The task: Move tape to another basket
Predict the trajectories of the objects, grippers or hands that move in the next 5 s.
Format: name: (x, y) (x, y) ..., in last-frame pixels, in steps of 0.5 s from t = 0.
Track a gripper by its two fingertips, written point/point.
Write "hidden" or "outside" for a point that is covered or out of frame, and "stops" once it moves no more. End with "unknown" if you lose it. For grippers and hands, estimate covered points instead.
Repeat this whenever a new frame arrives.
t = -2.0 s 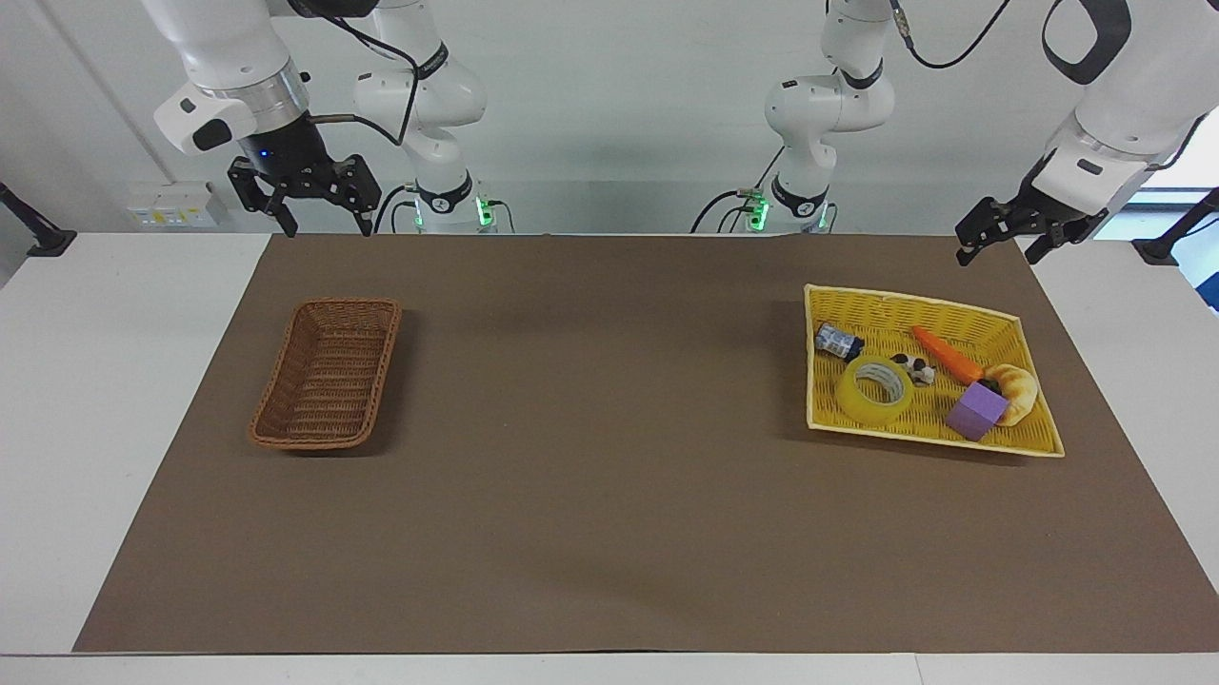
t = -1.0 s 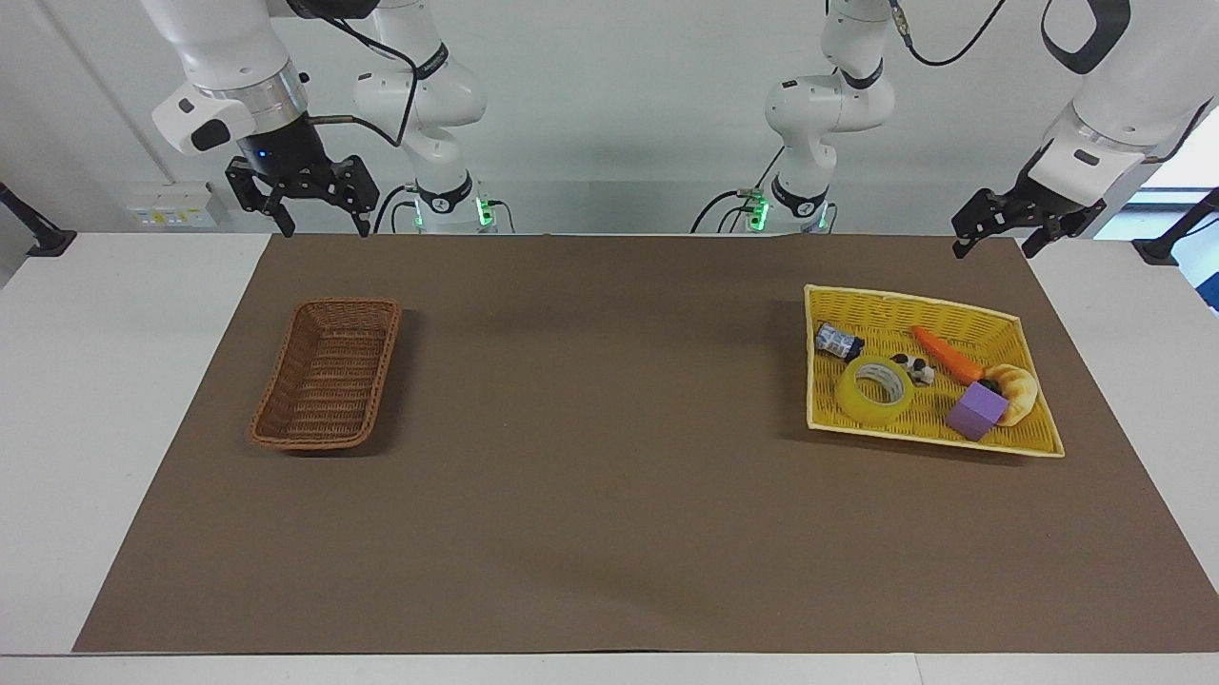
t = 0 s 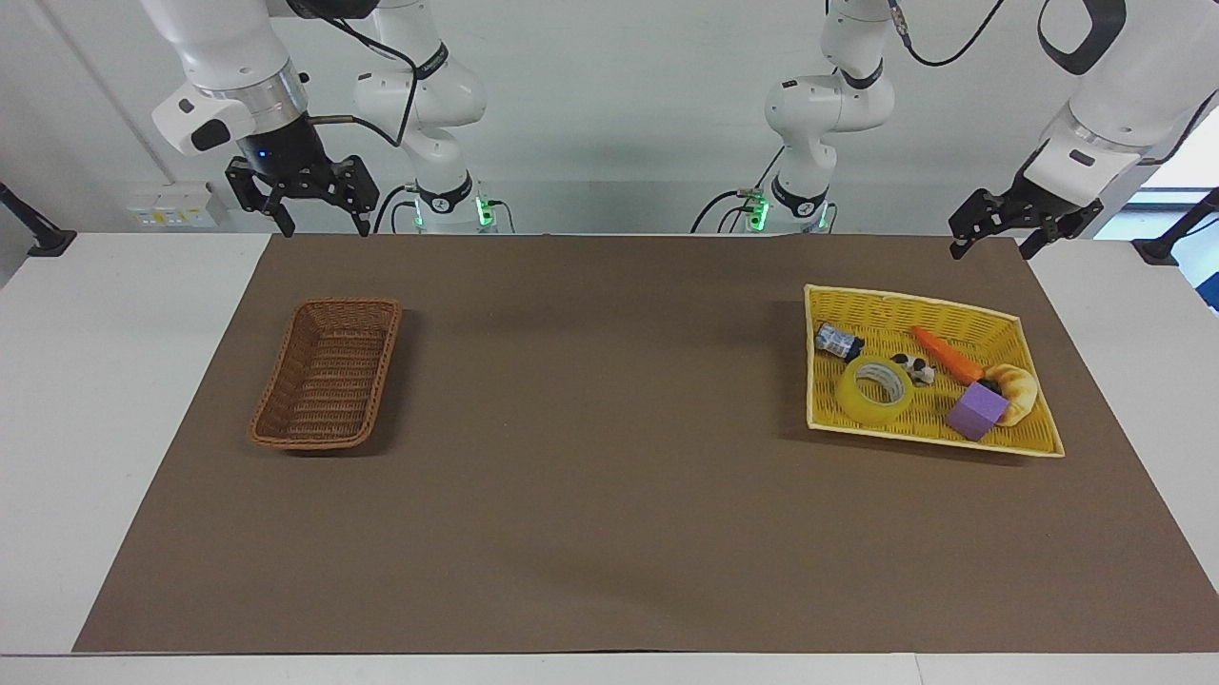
yellow tape roll: (874, 390) (874, 390) (874, 390) (874, 390) (874, 390) (874, 390) (874, 390) (880, 386) (900, 365) (899, 335) (797, 334)
robot's left gripper: (959, 254)/(1023, 254) (953, 270)/(1017, 272) (952, 299)/(1014, 301) (930, 338)/(988, 339) (902, 374)/(956, 376) (885, 390)/(923, 391) (881, 395)/(897, 395) (896, 392)/(907, 393) (919, 366)/(931, 367) (887, 338)/(898, 338) (779, 342)/(791, 341)
robot's right gripper: (293, 231)/(364, 231) (293, 231)/(364, 231) (293, 231)/(364, 231) (293, 231)/(364, 231) (293, 231)/(364, 231) (293, 231)/(364, 231) (293, 231)/(363, 231) (293, 231)/(363, 231) (291, 230)/(361, 230) (335, 241)/(406, 235) (462, 270)/(527, 262)

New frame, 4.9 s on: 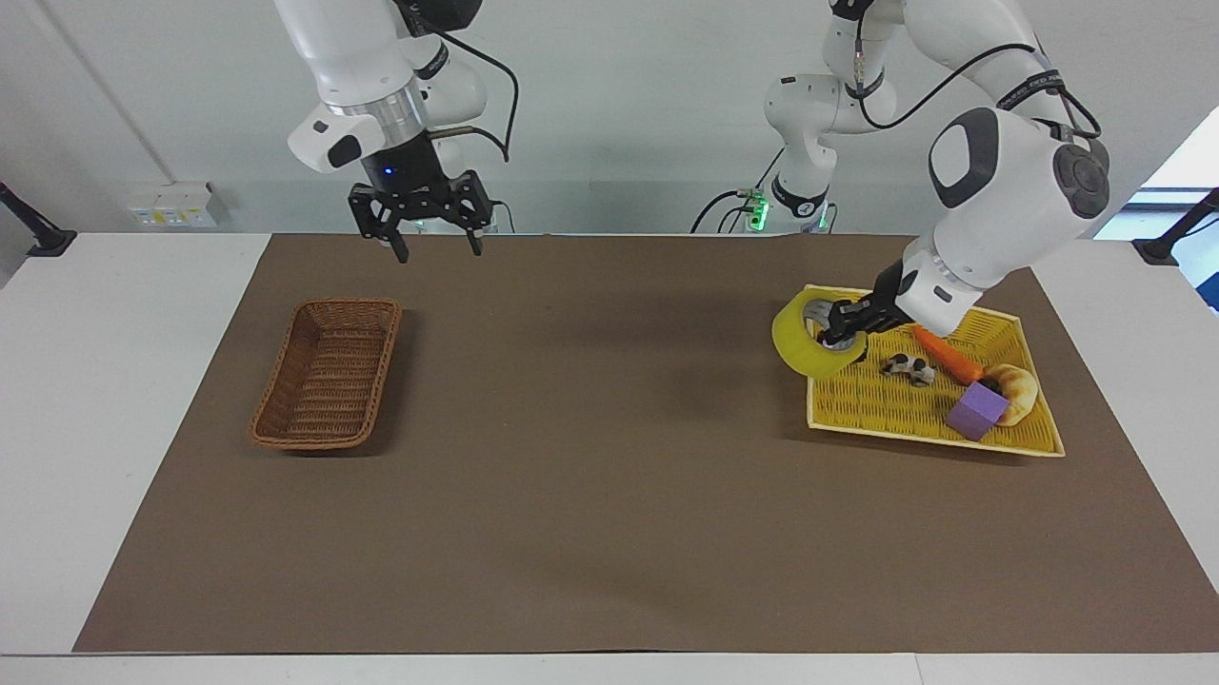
yellow tape roll: (819, 333) (723, 337) (644, 315) (603, 294) (589, 296) (578, 305) (574, 299) (467, 341) (370, 354) (338, 347) (342, 352)
robot's left gripper: (806, 341)/(817, 340) (701, 347)/(712, 348) (634, 325)/(645, 326) (612, 297)/(623, 299) (605, 302)/(617, 304) (598, 292)/(636, 299) (658, 319)/(700, 321) (783, 358)/(825, 347) (891, 358)/(941, 348) (926, 305)/(988, 303) (931, 278)/(996, 278)
robot's right gripper: (441, 265)/(507, 257) (511, 278)/(570, 265) (541, 289)/(593, 277) (545, 301)/(597, 285) (558, 300)/(596, 286) (566, 303)/(581, 299) (570, 303)/(570, 303) (466, 345)/(466, 345) (361, 364)/(361, 364) (337, 351)/(337, 351) (341, 356)/(341, 356)

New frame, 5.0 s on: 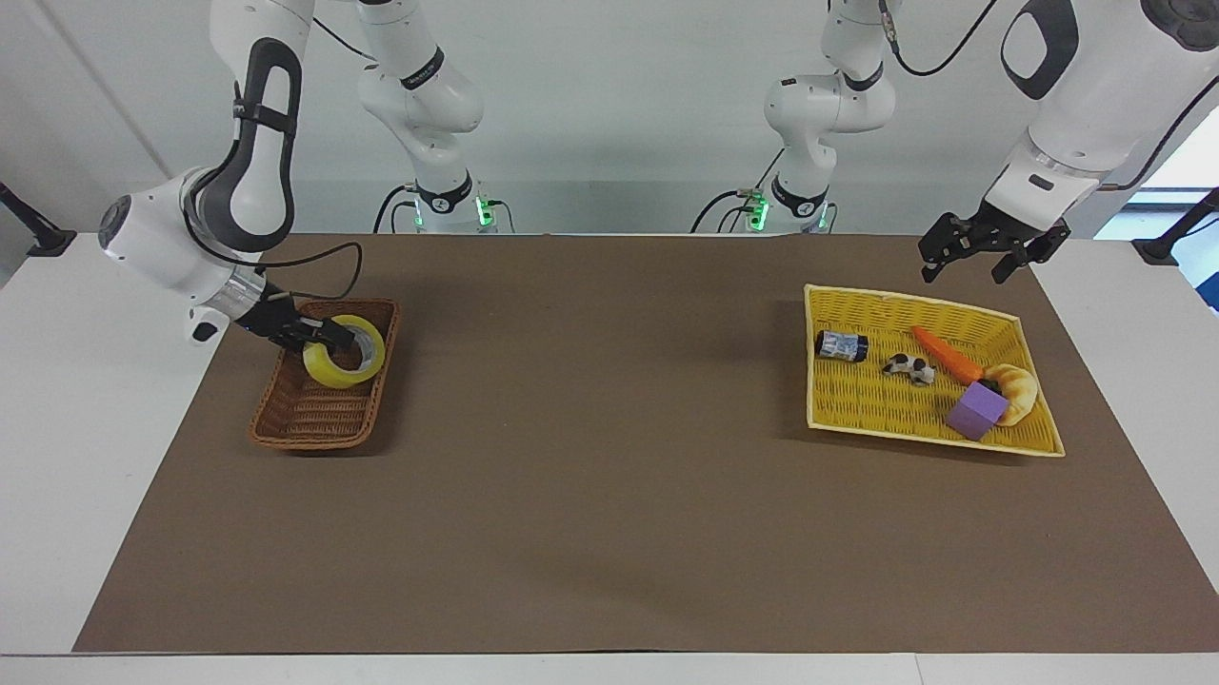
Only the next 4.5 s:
yellow tape roll: (343, 352) (333, 358) (331, 359) (320, 367) stops
robot's right gripper: (340, 356)/(340, 356) (329, 360)/(340, 359) (298, 364)/(337, 358) (249, 373)/(297, 365) (265, 367)/(323, 371) (355, 320)/(414, 330) (354, 257)/(417, 268) (339, 208)/(404, 215) (307, 212)/(377, 214) (309, 211)/(378, 212)

